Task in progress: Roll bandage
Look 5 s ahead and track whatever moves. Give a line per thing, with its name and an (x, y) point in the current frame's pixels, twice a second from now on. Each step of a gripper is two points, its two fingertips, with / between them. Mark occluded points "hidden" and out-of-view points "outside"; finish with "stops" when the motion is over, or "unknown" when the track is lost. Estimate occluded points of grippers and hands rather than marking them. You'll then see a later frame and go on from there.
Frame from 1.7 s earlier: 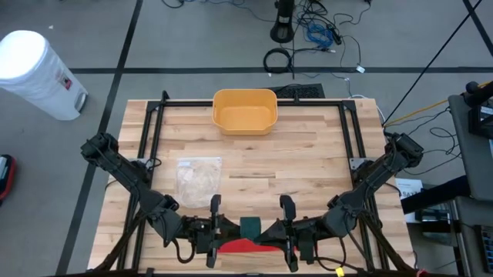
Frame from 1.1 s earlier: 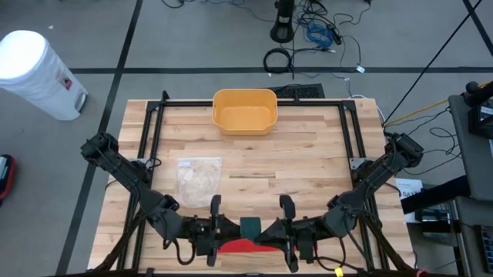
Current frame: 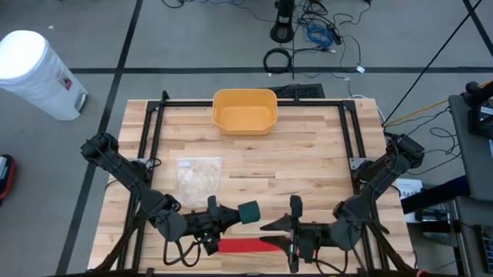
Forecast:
dark green bandage roll: (249, 212) (247, 218) (246, 221) (246, 220) (245, 221) (243, 223) (243, 223) stops
robot's left gripper: (246, 216)/(246, 217) (244, 221)/(244, 222) stops
robot's right gripper: (260, 237)/(260, 229) (257, 227)/(259, 215) (256, 231)/(257, 220) (257, 240)/(256, 228) (255, 235)/(255, 223) (255, 238)/(254, 226) (255, 239)/(255, 227) (255, 240)/(254, 227) (254, 241)/(253, 229) (252, 237)/(251, 225) (251, 237)/(249, 225)

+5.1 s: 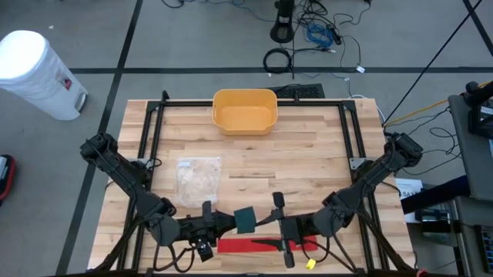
robot's right gripper: (250, 238)/(249, 227) (248, 232)/(248, 230) (250, 238)/(250, 238) (252, 245)/(252, 244) (253, 246)/(251, 241) (258, 241)/(256, 236) (258, 244)/(255, 230) (256, 242)/(254, 230) (253, 235)/(253, 234) stops

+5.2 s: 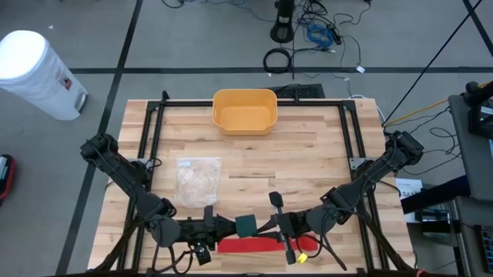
dark green bandage roll: (246, 226) (246, 227) (243, 234) (241, 242) (238, 249) (239, 247) (241, 243) (242, 240) stops
robot's left gripper: (243, 229)/(243, 230) (242, 230)/(242, 231) (241, 236)/(241, 237) (236, 246)/(236, 247) (235, 251)/(235, 252) (236, 249)/(236, 250) (239, 245)/(239, 246) (239, 242)/(239, 244) (237, 241)/(237, 244) (228, 243)/(229, 251) (232, 240)/(232, 249)
robot's right gripper: (252, 236)/(252, 236) (255, 241)/(254, 233) (260, 236)/(259, 226) (263, 235)/(262, 225) (258, 241)/(256, 222) (251, 240)/(249, 222) (245, 239)/(244, 221) (245, 233)/(244, 225) stops

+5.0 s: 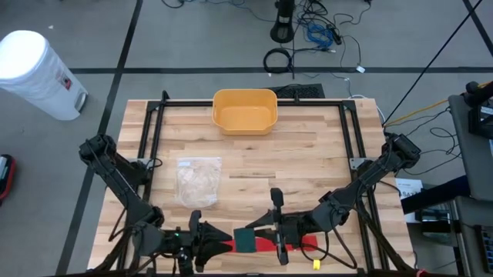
robot's left gripper: (232, 240)/(232, 249) (232, 241)/(232, 250) (235, 240)/(235, 249) (240, 238)/(240, 242) stops
robot's right gripper: (246, 231)/(245, 228) (246, 231)/(245, 227) (246, 231)/(245, 227) (246, 230)/(245, 227) (246, 227)/(246, 222) (264, 241)/(264, 231) (260, 251)/(260, 243) (258, 251)/(258, 246) (254, 249)/(254, 245) (253, 247)/(253, 243) (252, 244)/(252, 244)

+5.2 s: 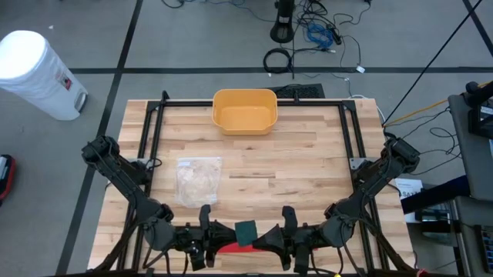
dark green bandage roll: (246, 233) (245, 228) (245, 223) (246, 223) (248, 224) (248, 223) (247, 222) stops
robot's left gripper: (241, 238)/(241, 239) (241, 230)/(241, 232) (240, 227)/(240, 228) (242, 224)/(242, 225) (244, 230)/(244, 231) (244, 230)/(244, 231) (243, 225)/(243, 226) stops
robot's right gripper: (252, 244)/(252, 244) (252, 244)/(252, 244) (252, 244)/(252, 244) (254, 247)/(254, 241) (251, 237)/(251, 232) (251, 234)/(251, 234) (251, 234)/(251, 234) (250, 234)/(250, 234) (249, 229)/(249, 227) (252, 235)/(252, 232) (243, 247)/(243, 244)

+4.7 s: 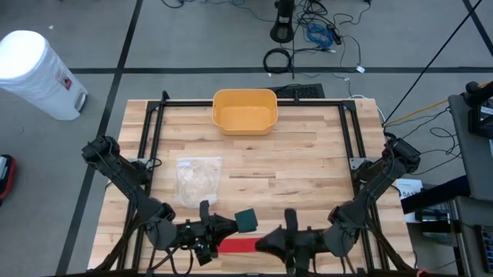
dark green bandage roll: (246, 221) (247, 219) (248, 219) (245, 221) (242, 238) (242, 252) (242, 253) (243, 252) (243, 251) stops
robot's left gripper: (242, 226)/(242, 227) (243, 225)/(243, 226) (243, 227)/(243, 228) (240, 228)/(240, 229) (237, 245)/(237, 246) (236, 255)/(236, 257) (235, 262)/(234, 263) (237, 257)/(237, 258) (237, 255)/(237, 256) (237, 251)/(236, 257) (223, 240)/(224, 249)
robot's right gripper: (255, 247)/(255, 244) (237, 242)/(237, 239) (240, 242)/(240, 236) (241, 236)/(241, 230) (259, 249)/(260, 243) (264, 246)/(266, 239) (257, 252)/(258, 239) (250, 249)/(251, 235) (248, 249)/(248, 242) (248, 245)/(248, 243) (248, 243)/(248, 241)

